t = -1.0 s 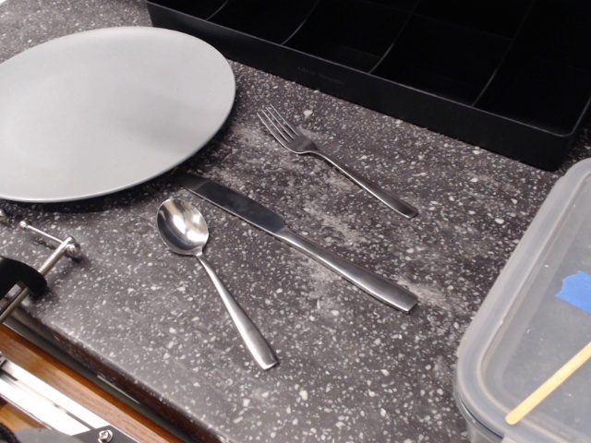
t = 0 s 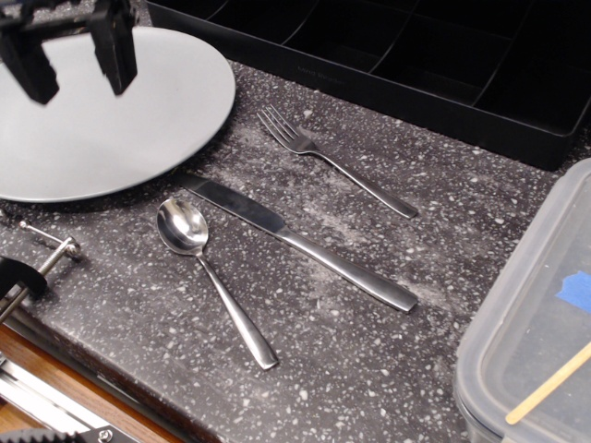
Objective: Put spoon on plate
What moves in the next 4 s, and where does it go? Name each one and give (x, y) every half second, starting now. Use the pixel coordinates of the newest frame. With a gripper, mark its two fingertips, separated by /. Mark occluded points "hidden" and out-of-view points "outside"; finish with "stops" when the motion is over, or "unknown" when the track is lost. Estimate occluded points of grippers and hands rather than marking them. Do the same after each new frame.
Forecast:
metal spoon: (212, 276) (212, 276) (212, 276) (212, 276) (212, 276) (199, 294) (148, 162) (117, 98) (105, 116)
black robot gripper: (46, 102)/(120, 93) (110, 162)/(187, 146) (175, 221)/(255, 199) (168, 267)/(244, 248) (168, 286)/(227, 272) (183, 285)/(206, 281) (138, 159)/(154, 153) (108, 97)/(124, 92) (98, 113)/(114, 110)

